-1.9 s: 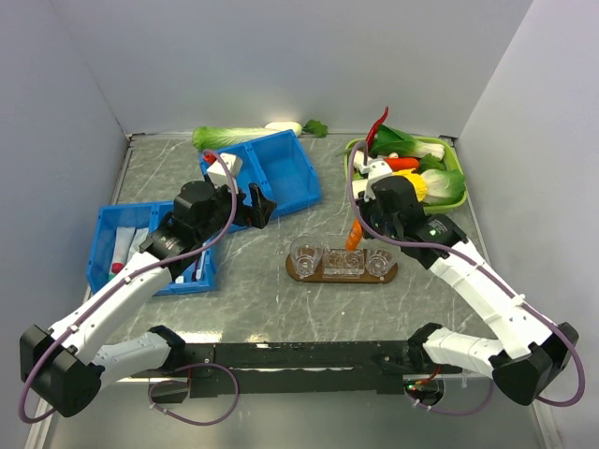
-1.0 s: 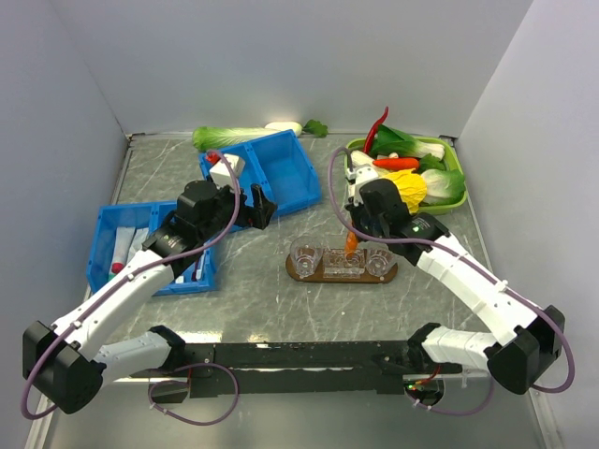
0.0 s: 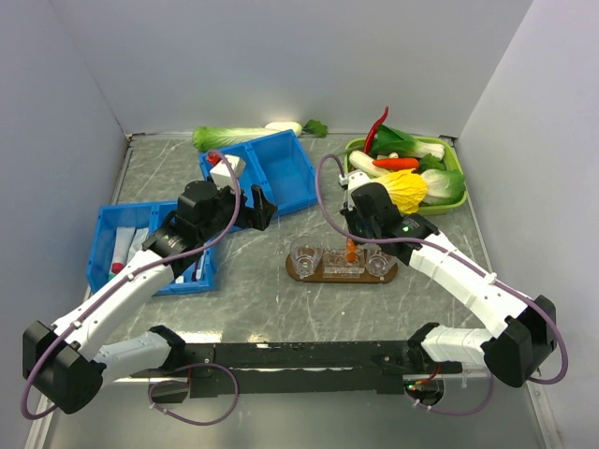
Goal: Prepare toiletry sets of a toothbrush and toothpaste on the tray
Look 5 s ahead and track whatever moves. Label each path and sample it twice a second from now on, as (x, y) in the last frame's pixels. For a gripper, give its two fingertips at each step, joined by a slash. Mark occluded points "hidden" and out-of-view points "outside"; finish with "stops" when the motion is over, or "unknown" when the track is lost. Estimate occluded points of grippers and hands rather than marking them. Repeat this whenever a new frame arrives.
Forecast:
robot's left gripper: (248, 199)/(276, 207) (248, 199)/(276, 207) (248, 199)/(276, 207) (208, 188)/(240, 188) (124, 225)/(147, 210) (119, 246)/(130, 237) (127, 253)/(135, 246) (126, 256)/(136, 248) (127, 257)/(138, 250) (133, 249)/(133, 249) (131, 244)/(132, 244)
robot's right gripper: (353, 228)/(353, 228) (350, 229)/(355, 227) (342, 231)/(362, 222) (340, 226)/(366, 216) (349, 218)/(375, 209) (354, 209)/(380, 200) (361, 210)/(387, 202) (364, 210)/(390, 202) (369, 210)/(396, 202) (374, 210)/(402, 203) (376, 214)/(404, 207)

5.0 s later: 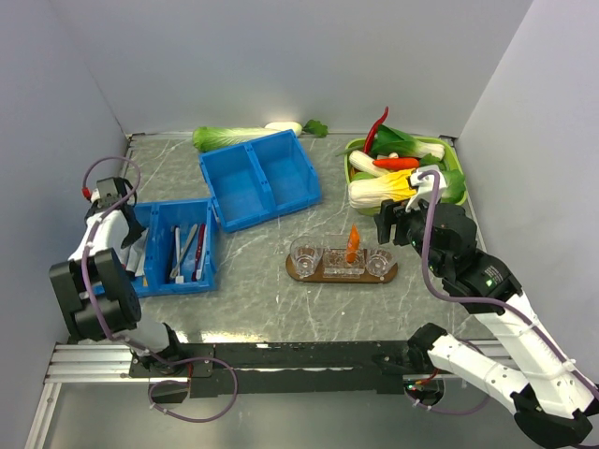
white toothpaste tube with black cap: (137, 252) (139, 254) (139, 254) (144, 254) (143, 254) (142, 254) hidden (137, 245) hidden (256, 185) (285, 222)
robot's left gripper: (130, 243)/(130, 243) (133, 248)/(144, 241) (139, 239)/(149, 231) (146, 244)/(156, 238) (140, 245)/(151, 238) (136, 247)/(150, 240) (140, 246)/(145, 244) (132, 236)/(137, 234) (126, 207)/(131, 205) (229, 157)/(233, 158) (295, 222)/(296, 225)
robot's right gripper: (376, 214)/(404, 207) (372, 214)/(400, 207) (374, 210)/(403, 203) (376, 204)/(406, 197) (374, 205)/(404, 197) (382, 205)/(413, 198) (389, 206)/(421, 199) (389, 208)/(421, 201) (381, 218)/(411, 209) (361, 220)/(387, 208) (328, 216)/(346, 205)

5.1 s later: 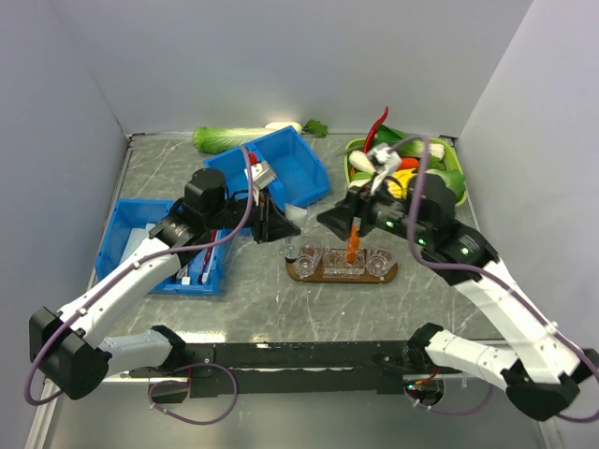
white toothpaste tube with black cap: (294, 233) (295, 238) (296, 240) (298, 240) (302, 243) (305, 254) (306, 258) (308, 257) (336, 236) (353, 225) (345, 222)
robot's left gripper: (298, 227)/(299, 230) (301, 234)/(302, 236) (302, 234)/(303, 237) (304, 230)/(307, 246) (310, 246)/(310, 250) (314, 257)/(314, 261) (315, 263)/(314, 267) (315, 261)/(315, 269) (281, 211)/(295, 235) (229, 187)/(259, 191) (230, 191)/(259, 194)
robot's right gripper: (318, 216)/(335, 205) (295, 221)/(309, 211) (296, 224)/(300, 221) (302, 225)/(302, 225) (306, 223)/(306, 223) (311, 227)/(319, 218) (310, 238)/(319, 229) (311, 238)/(311, 238) (341, 221)/(341, 221) (359, 213)/(359, 213) (348, 210)/(348, 210)

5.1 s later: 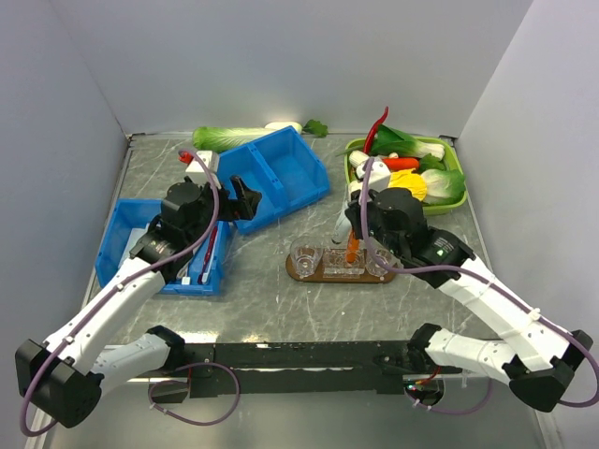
white toothpaste tube with black cap: (344, 222) (343, 223) (343, 225) (343, 230) (341, 234) (339, 237) stops
robot's left gripper: (230, 192)/(260, 194) (230, 192)/(260, 194) (232, 194)/(261, 195) (232, 194)/(261, 196) (233, 195)/(263, 197) (235, 195)/(264, 198) (235, 196)/(264, 198) (235, 196)/(264, 198) (233, 198)/(262, 199) (222, 200)/(253, 199) (181, 223)/(211, 211)
robot's right gripper: (347, 210)/(347, 210) (346, 211)/(346, 211) (345, 214)/(345, 214) (344, 218)/(344, 218) (341, 219)/(341, 219) (340, 224)/(340, 224) (339, 227)/(339, 227) (333, 229)/(344, 225) (324, 228)/(350, 216) (330, 227)/(360, 213) (371, 221)/(404, 213)

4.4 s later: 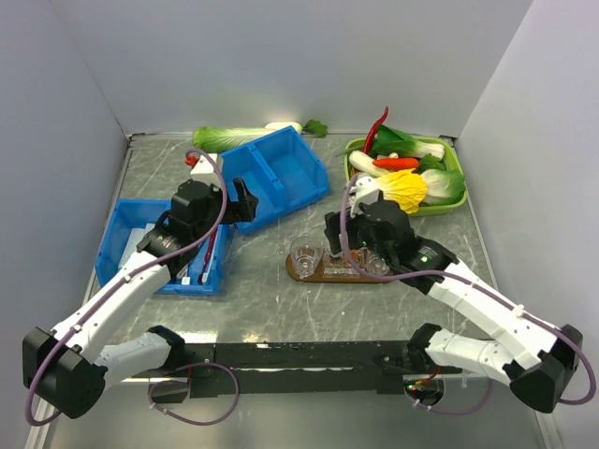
grey toothbrush: (194, 252) (194, 252) (194, 252) (194, 252) (194, 252) (192, 251) (195, 248) hidden hidden hidden (227, 219)
robot's left gripper: (226, 199)/(256, 199) (185, 220)/(216, 208) (181, 234)/(201, 227) (188, 240)/(202, 237) (191, 243)/(203, 241) (193, 247)/(203, 245) (198, 243)/(200, 242) (199, 238)/(201, 238) (191, 219)/(193, 219) (184, 208)/(186, 208) (218, 197)/(219, 197)
robot's right gripper: (327, 229)/(357, 215) (370, 219)/(402, 211) (373, 225)/(406, 217) (374, 226)/(406, 218) (373, 227)/(405, 219) (373, 227)/(405, 219) (374, 227)/(406, 219) (375, 226)/(408, 219) (375, 225)/(408, 219) (377, 226)/(409, 220) (349, 231)/(373, 219)

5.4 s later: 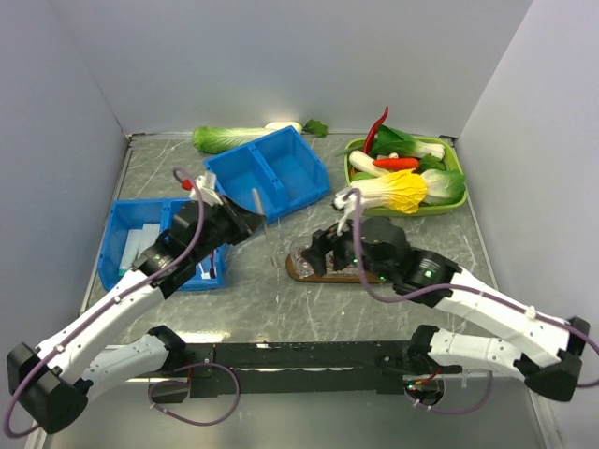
grey toothbrush: (265, 227) (282, 232) (291, 235) (293, 235) (304, 231) (312, 236) (308, 243) (307, 244) (301, 243) stops
robot's left gripper: (263, 217)/(264, 217) (285, 228)/(286, 228) (294, 227)/(295, 227) (296, 227)/(297, 227) (280, 229)/(300, 220) (285, 223)/(310, 223) (299, 225)/(312, 223) (300, 220)/(301, 220) (294, 221)/(294, 220) stops
robot's right gripper: (303, 251)/(326, 236) (285, 258)/(307, 244) (288, 260)/(303, 251) (304, 250)/(304, 250) (312, 246)/(312, 246) (319, 252)/(319, 252) (311, 259)/(311, 259) (311, 259)/(311, 259) (315, 269)/(332, 254) (312, 276)/(329, 261) (311, 272)/(321, 264)

